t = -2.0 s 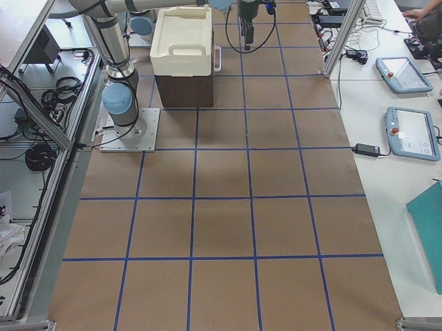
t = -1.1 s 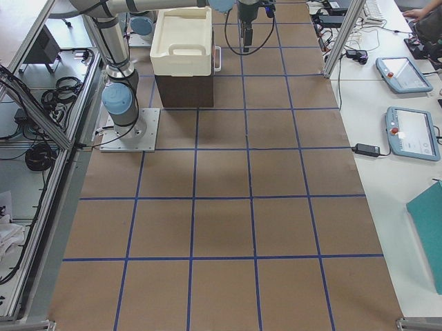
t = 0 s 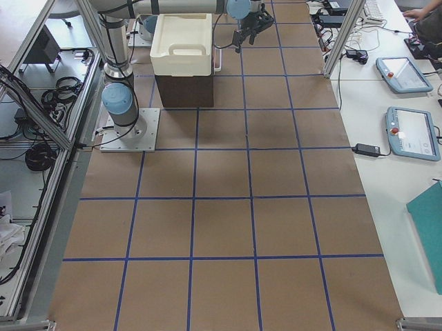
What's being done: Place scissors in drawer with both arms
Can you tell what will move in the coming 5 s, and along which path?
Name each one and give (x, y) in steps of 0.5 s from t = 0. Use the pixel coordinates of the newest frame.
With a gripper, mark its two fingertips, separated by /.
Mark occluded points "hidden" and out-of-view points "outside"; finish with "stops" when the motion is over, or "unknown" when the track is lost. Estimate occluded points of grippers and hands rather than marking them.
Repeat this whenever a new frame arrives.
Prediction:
robot's left gripper: outside outside outside (232, 6)/(219, 6) (231, 9)/(218, 9) (229, 14)/(217, 14) (229, 14)/(217, 14) (228, 15)/(218, 14) (227, 15)/(220, 15) (227, 15)/(222, 15) (232, 9)/(227, 9)
robot's right gripper: (250, 45)/(238, 53) (249, 51)/(234, 55) (245, 56)/(230, 57) (242, 58)/(227, 58) (238, 59)/(223, 57) (236, 59)/(222, 57) (233, 61)/(219, 58) (232, 62)/(218, 58) stops

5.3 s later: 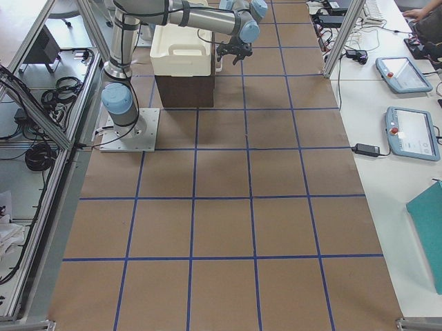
wooden drawer with white handle: (198, 62) (203, 62) (207, 62) (211, 62) (215, 62) (219, 63) (223, 63) (226, 63) (228, 63) (230, 63) (232, 63)
robot's left gripper: (239, 3)/(234, 4) outside outside outside outside outside outside outside outside outside outside
robot's right gripper: (232, 64)/(218, 61) (238, 63)/(224, 61) (243, 63)/(228, 62) (247, 62)/(232, 62) (250, 61)/(236, 62) (254, 62)/(240, 63) (259, 63)/(245, 64) (262, 64)/(248, 65) (266, 63)/(251, 65) stops

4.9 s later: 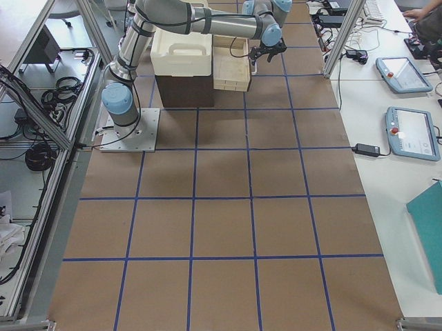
orange-handled scissors: hidden hidden hidden (231, 30) (231, 45) (230, 55) (227, 59) stops
robot's left gripper: outside (241, 3)/(235, 5) (236, 15)/(229, 16) (233, 31)/(227, 30) (234, 48)/(227, 47) (232, 57)/(225, 56) (230, 60)/(223, 59) (232, 59)/(220, 58) (235, 55)/(218, 54) (245, 32)/(229, 35) outside/(238, 4)
robot's right gripper: (267, 62)/(253, 65) (268, 59)/(253, 61) (270, 49)/(257, 56) (267, 45)/(261, 56) (257, 40)/(256, 53) (254, 39)/(253, 51) stops

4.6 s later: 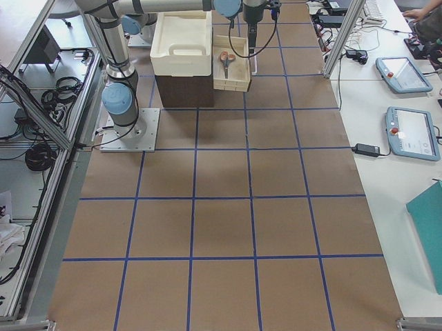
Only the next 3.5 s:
robot's left gripper: (248, 24)/(233, 28) outside outside outside outside outside outside outside

